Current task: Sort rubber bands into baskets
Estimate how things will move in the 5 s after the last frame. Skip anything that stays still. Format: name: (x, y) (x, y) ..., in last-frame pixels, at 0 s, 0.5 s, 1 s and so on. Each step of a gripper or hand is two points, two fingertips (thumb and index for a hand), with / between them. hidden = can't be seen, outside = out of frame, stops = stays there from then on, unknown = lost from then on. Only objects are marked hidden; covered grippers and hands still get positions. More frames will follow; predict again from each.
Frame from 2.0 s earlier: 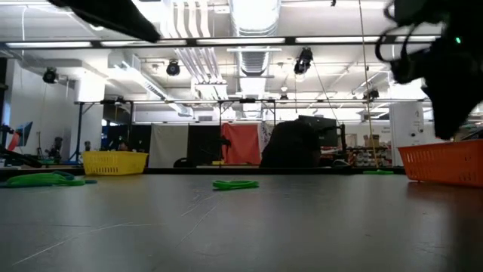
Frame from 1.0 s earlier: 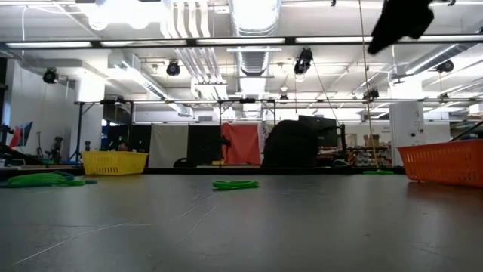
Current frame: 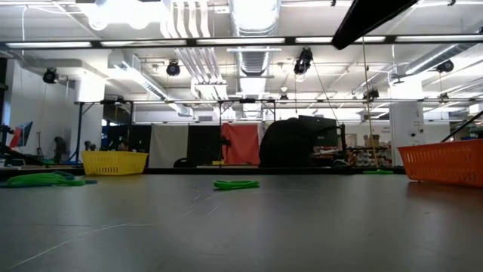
blue rubber band: hidden (193, 112) (343, 114) (386, 192) (379, 204) (377, 204) (385, 170) (415, 70) (441, 67) hidden hidden
green plastic basket: hidden hidden hidden hidden hidden hidden hidden hidden (334, 143) (279, 163) (273, 163)
left gripper: outside (249, 26)/(258, 20) (363, 32)/(369, 27) (365, 108)/(372, 100) (277, 109)/(287, 100) (238, 131)/(247, 124) (207, 150)/(215, 144) (197, 157)/(205, 150) (196, 158)/(203, 151) (139, 108)/(147, 102) (60, 39)/(68, 34)
right gripper: (332, 44)/(340, 48) (351, 67)/(368, 70) (425, 66)/(469, 60) (428, 91)/(477, 84) (397, 153)/(453, 154) (401, 182)/(432, 187) (404, 163)/(416, 170) (415, 51)/(421, 53) (440, 50)/(445, 53) (435, 57)/(440, 59) (416, 46)/(421, 49)
hand on the right: outside outside outside outside (183, 151)/(178, 165) (315, 130)/(317, 140) (431, 110)/(437, 118) (452, 102)/(452, 110) (341, 120)/(339, 132) (259, 129)/(259, 144) (187, 135)/(188, 144)

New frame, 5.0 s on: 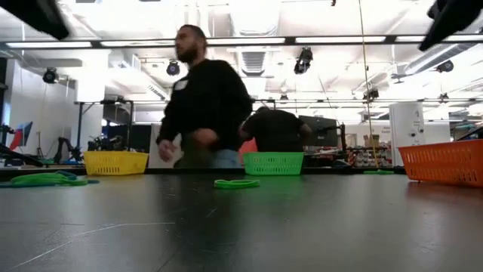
blue rubber band: hidden hidden hidden hidden hidden hidden (208, 105) (337, 157) (340, 197) (329, 201) (325, 202)
left gripper: (60, 39)/(68, 34) outside outside outside outside outside (222, 86)/(230, 79) (342, 147)/(349, 140) (300, 170)/(309, 163) (203, 132)/(212, 123) (159, 111)/(169, 102)
right gripper: (419, 48)/(424, 51) (374, 23)/(379, 28) (358, 61)/(365, 66) (331, 11)/(337, 17) outside outside outside outside (412, 135)/(457, 140) (352, 175)/(390, 189) (325, 194)/(347, 208)
hand on the right: (193, 134)/(195, 144) (104, 141)/(101, 148) (5, 121)/(1, 128) outside outside outside outside outside outside outside outside

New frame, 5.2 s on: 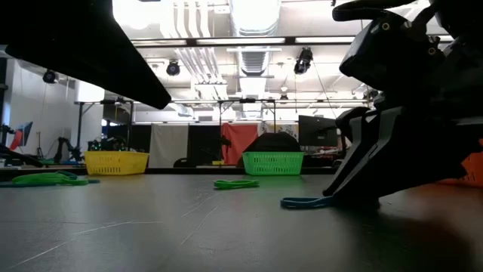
blue rubber band: (325, 202) (353, 189) (382, 109) (415, 73) (452, 99) hidden hidden hidden hidden hidden hidden
left gripper: (161, 109)/(171, 100) (162, 109)/(172, 99) (162, 109)/(172, 99) (162, 109)/(171, 99) (163, 109)/(173, 100) (149, 98)/(157, 90) (107, 96)/(116, 90) (39, 106)/(48, 102) (9, 127)/(17, 124) (5, 156)/(11, 152) (1, 184)/(6, 180)
right gripper: (325, 194)/(337, 205) (357, 178)/(365, 182) (377, 101)/(384, 105) (405, 58)/(410, 61) (439, 81)/(445, 84) (451, 126)/(459, 129) (450, 147)/(460, 149) (443, 134)/(451, 135) (433, 118)/(439, 120) (420, 100)/(426, 102) (406, 81)/(412, 85)

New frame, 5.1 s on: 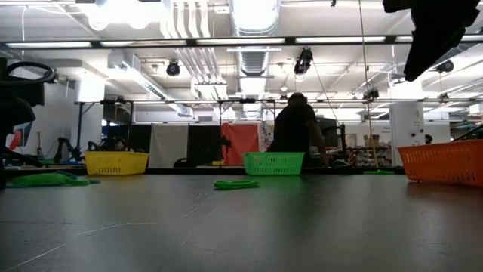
blue rubber band: (23, 184) (23, 184) (23, 184) (23, 184) (23, 184) (23, 184) (77, 141) (226, 121) (287, 189) (266, 199) (269, 183)
left gripper: (0, 190)/(5, 186) (9, 157)/(17, 154) (35, 127)/(45, 122) outside (5, 192)/(14, 185) (7, 191)/(15, 186) (65, 138)/(72, 133) (210, 118)/(218, 111) (293, 176)/(301, 168) (201, 130)/(209, 120) (159, 115)/(166, 105)
right gripper: (404, 78)/(410, 82) (400, 77)/(406, 81) (397, 76)/(402, 79) (395, 75)/(400, 78) (394, 74)/(399, 78) (393, 74)/(398, 77) (382, 66)/(396, 70) (344, 50)/(389, 57) (342, 121)/(377, 133) (290, 172)/(316, 189) (276, 172)/(296, 189)

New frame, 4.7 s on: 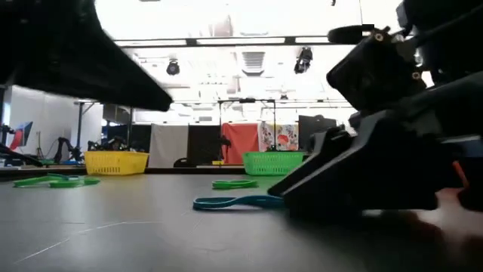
blue rubber band: (258, 202) (276, 170) (293, 137) (311, 104) (411, 95) (451, 115) hidden hidden hidden hidden hidden
left gripper: (165, 111)/(172, 100) (155, 117)/(163, 107) (145, 124)/(153, 114) (136, 130)/(143, 121) (137, 129)/(146, 120) (141, 129)/(148, 119) (148, 127)/(155, 117) (153, 120)/(160, 110) (157, 110)/(165, 100) (161, 102)/(168, 92) (161, 102)/(168, 92)
right gripper: (269, 192)/(291, 212) (281, 159)/(299, 175) (294, 127)/(306, 138) (306, 94)/(313, 100) (393, 90)/(398, 94) (445, 122)/(452, 125) (450, 166)/(461, 167) (452, 160)/(463, 161) (459, 140)/(467, 141) (465, 128)/(472, 129) (467, 147)/(475, 148)

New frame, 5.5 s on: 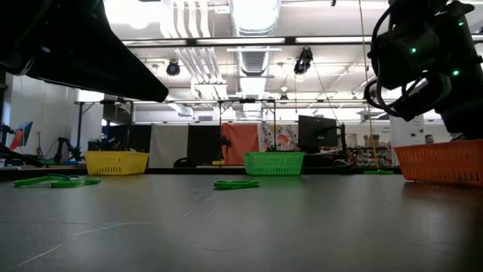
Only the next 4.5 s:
blue rubber band: (68, 178) (68, 178) (68, 178) (68, 178) (68, 178) (68, 178) (68, 178) (68, 178) (112, 132) (193, 80)
green rubber band: (41, 181) (41, 181) (41, 181) (41, 181) (41, 181) (41, 181) (41, 181) (41, 182) (102, 158) (127, 175)
left gripper: (161, 102)/(168, 92) (161, 102)/(168, 92) (146, 94)/(154, 84) (113, 77)/(120, 72) (85, 131)/(91, 129) (56, 165)/(78, 163) (57, 177)/(72, 175) (61, 180)/(70, 179) (113, 121)/(119, 119) (200, 71)/(206, 67)
right gripper: (469, 166)/(478, 168) (435, 113)/(441, 113) (461, 128)/(467, 128) (457, 136)/(464, 137) (415, 99)/(421, 100) (431, 77)/(447, 73) (436, 71)/(458, 63) (428, 63)/(451, 54) (424, 65)/(448, 56) (419, 69)/(443, 60)

